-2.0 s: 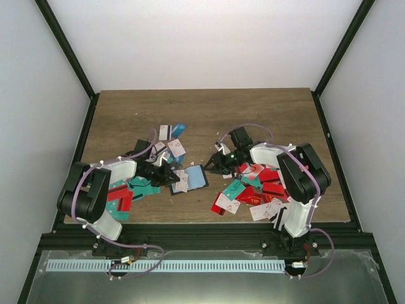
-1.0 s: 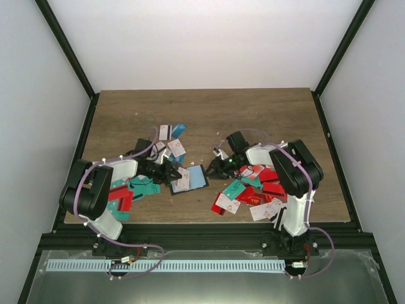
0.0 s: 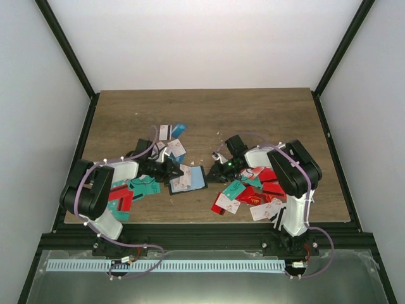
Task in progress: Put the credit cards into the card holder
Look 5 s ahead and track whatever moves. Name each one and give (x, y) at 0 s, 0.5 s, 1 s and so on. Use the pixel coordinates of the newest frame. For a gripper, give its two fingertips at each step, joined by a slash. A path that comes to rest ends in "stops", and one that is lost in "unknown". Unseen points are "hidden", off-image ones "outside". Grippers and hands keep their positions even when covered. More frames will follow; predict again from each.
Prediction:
white floral card: (185, 175) (187, 178) (190, 178) (194, 178) stops
robot's left gripper: (183, 174)/(183, 174) (185, 178)/(186, 177) (189, 177)/(189, 177) (192, 178)/(192, 177) (193, 180)/(194, 179) (189, 182)/(195, 178) (184, 174)/(195, 170) (177, 179)/(189, 177) (189, 181)/(195, 181) (191, 180)/(192, 180) (190, 181)/(190, 181)
robot's right gripper: (205, 180)/(207, 181) (205, 182)/(207, 182) (205, 182)/(207, 183) (206, 183)/(207, 183) (206, 184)/(207, 184) (206, 181)/(207, 182) (205, 176)/(209, 177) (211, 171)/(220, 172) (219, 181)/(232, 183) (204, 176)/(213, 181) (199, 173)/(208, 179)

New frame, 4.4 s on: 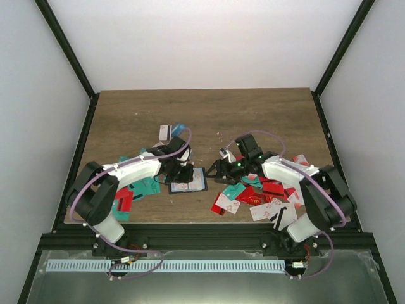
robot's left gripper: (191, 180)/(192, 180) (190, 181)/(190, 181) (190, 181)/(191, 181) (190, 181)/(191, 181) (189, 176)/(189, 176) (172, 182)/(173, 182) (173, 185)/(175, 185) (212, 186)/(215, 187) (222, 190)/(225, 191) (216, 196)/(219, 196) (215, 196)/(218, 197)
robot's right gripper: (205, 175)/(215, 180) (200, 172)/(208, 178) (196, 174)/(205, 180) (192, 175)/(201, 181) (187, 174)/(195, 179) (175, 176)/(184, 181) (176, 173)/(186, 176) (230, 180)/(253, 189) (255, 196)/(276, 213) (266, 202)/(282, 222) (267, 204)/(276, 227)

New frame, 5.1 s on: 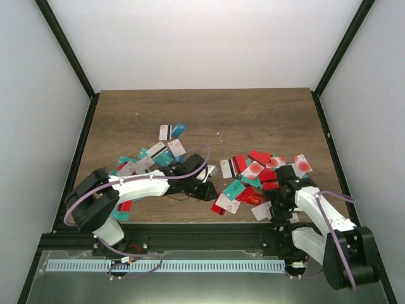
white floral card: (263, 211) (263, 215) (259, 194) (259, 185) (247, 168) (229, 161) (214, 160) (208, 162) (194, 170) (183, 183) (184, 184)
red VIP card: (251, 197) (250, 198) (248, 188) (248, 184) stops
robot's left gripper: (215, 196)/(218, 197) (217, 194)/(220, 195) (217, 194)/(220, 195) (218, 191)/(221, 191) (213, 173)/(217, 173) (209, 157)/(213, 156) (210, 157)/(211, 157) (209, 159)/(209, 159) (187, 165)/(187, 165) (180, 181)/(180, 181) (182, 179)/(182, 179)
robot's right gripper: (267, 202)/(273, 225) (266, 207)/(271, 220) (263, 192)/(266, 198) (266, 186)/(266, 186) (253, 167)/(253, 167) (228, 150)/(229, 150) (215, 156)/(215, 156) (214, 156)/(214, 156) (210, 155)/(218, 159) (203, 169)/(212, 173) (202, 172)/(209, 175)

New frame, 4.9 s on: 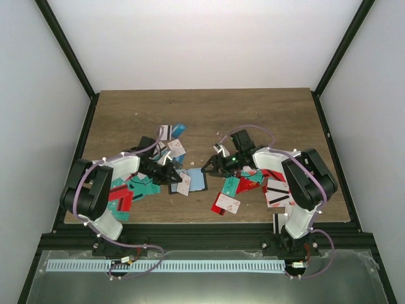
white floral card: (184, 184) (186, 182) (188, 179) (191, 179) (194, 180) (196, 181) (197, 181) (199, 181) (200, 182) (196, 184) (196, 184)
robot's left gripper: (181, 181)/(182, 181) (183, 179)/(183, 179) (186, 176)/(186, 176) (189, 173)/(189, 173) (192, 178)/(192, 178) (192, 180)/(192, 179) (194, 181)/(194, 180) (195, 181)/(196, 181) (193, 184)/(197, 181) (179, 181)/(194, 175) (164, 185)/(176, 185)
robot's right gripper: (202, 171)/(209, 174) (201, 175)/(209, 178) (201, 176)/(208, 180) (200, 176)/(206, 179) (203, 179)/(206, 181) (205, 181)/(206, 182) (206, 182)/(206, 182) (206, 182)/(206, 182) (208, 183)/(209, 183) (209, 179)/(211, 180) (207, 178)/(212, 181)

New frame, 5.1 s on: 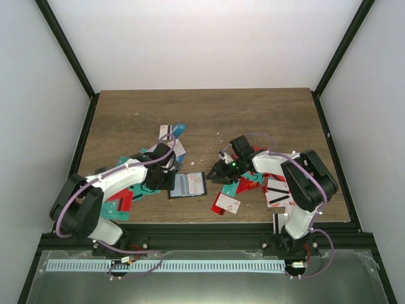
black card holder with blue sleeves: (187, 185) (188, 185) (193, 184) (202, 186) stops
white floral card: (196, 184) (197, 184) (202, 183) (211, 184) (213, 184) (213, 185) (213, 185) (213, 186) (213, 186) (211, 184) (203, 183)
robot's left gripper: (163, 186)/(174, 186) (160, 188)/(168, 189) (172, 185)/(175, 185) (176, 189)/(184, 190) (180, 184)/(187, 187) (181, 188)/(187, 191) (182, 187)/(183, 187) stops
robot's right gripper: (207, 178)/(212, 181) (207, 179)/(213, 182) (208, 180)/(214, 183) (211, 175)/(218, 179) (212, 176)/(219, 179) (213, 176)/(220, 179) (215, 179)/(222, 183) (215, 180)/(222, 184) (218, 183)/(226, 187) (214, 185)/(222, 188) (211, 178)/(218, 182)

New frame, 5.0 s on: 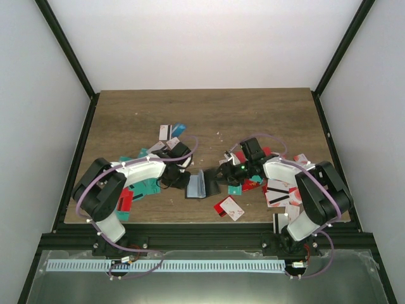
robot's right gripper: (211, 178)/(218, 182) (207, 180)/(213, 183) (202, 180)/(207, 183) (193, 179)/(198, 183) (192, 182)/(197, 185) stops

